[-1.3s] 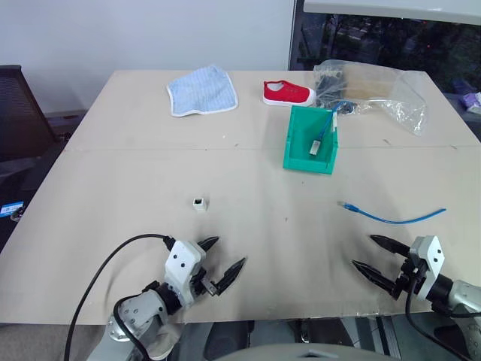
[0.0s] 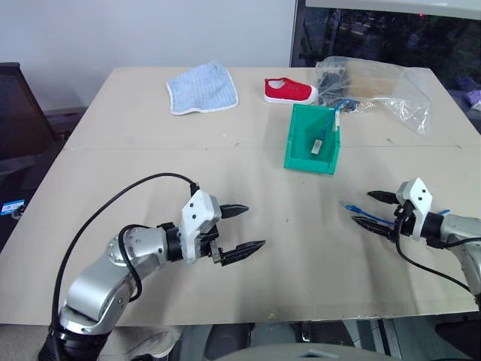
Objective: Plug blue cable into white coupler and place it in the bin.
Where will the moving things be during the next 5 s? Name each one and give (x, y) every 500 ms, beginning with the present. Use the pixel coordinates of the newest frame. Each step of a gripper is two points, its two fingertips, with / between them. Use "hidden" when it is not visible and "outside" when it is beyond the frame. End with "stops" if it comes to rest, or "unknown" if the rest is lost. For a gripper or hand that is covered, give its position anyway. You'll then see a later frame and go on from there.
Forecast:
blue network cable: (393, 221) (393, 221) (343, 210) (330, 208) (330, 208) (344, 190) (352, 181) (359, 180) (353, 174) (351, 166) (371, 160)
left gripper: (250, 208)/(266, 241) (254, 199)/(268, 236) (252, 202)/(259, 239) (265, 200)/(271, 234) (280, 208)/(283, 223) (305, 201)/(306, 205) (319, 195)/(319, 198) (318, 195)/(318, 198) (318, 194)/(318, 197) (309, 181)/(314, 199) (223, 169)/(251, 184)
right gripper: (367, 193)/(351, 217) (354, 204)/(350, 212) (305, 209)/(305, 215) (311, 189)/(305, 222) (341, 199)/(326, 229) (340, 207)/(323, 229) (326, 200)/(318, 210) (322, 192)/(319, 196) (321, 188)/(318, 191) (318, 182)/(315, 185) (333, 174)/(331, 178)

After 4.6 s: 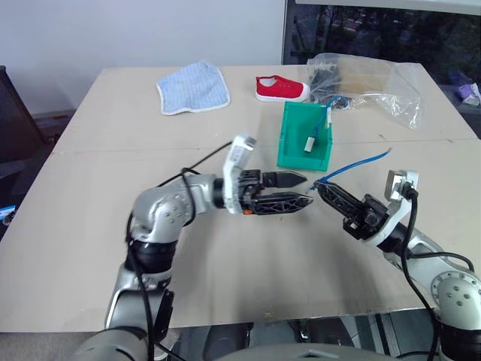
blue network cable: (350, 165) (377, 159) (376, 159) (360, 156) (344, 152) (330, 156) (323, 161) (322, 162) (329, 137) (339, 105) (343, 74)
white coupler: hidden hidden (199, 204) (236, 212) (273, 221) (295, 225) (294, 225) (293, 225) (300, 197) (309, 162) (313, 129)
left gripper: (307, 179)/(313, 199) (201, 167)/(235, 180) (180, 202)/(215, 205) (225, 210)/(247, 217) (270, 219)/(279, 228) (297, 222)/(298, 234) (296, 222)/(297, 233) (295, 222)/(296, 233) (288, 194)/(295, 209) (279, 158)/(294, 180) (267, 129)/(289, 151)
right gripper: (317, 180)/(315, 184) (337, 173)/(335, 177) (335, 174)/(333, 178) (320, 182)/(318, 188) (304, 191)/(302, 198) (296, 208)/(295, 215) (294, 214)/(294, 222) (293, 214)/(293, 222) (302, 185)/(301, 192) (313, 147)/(311, 154) (317, 112)/(315, 117)

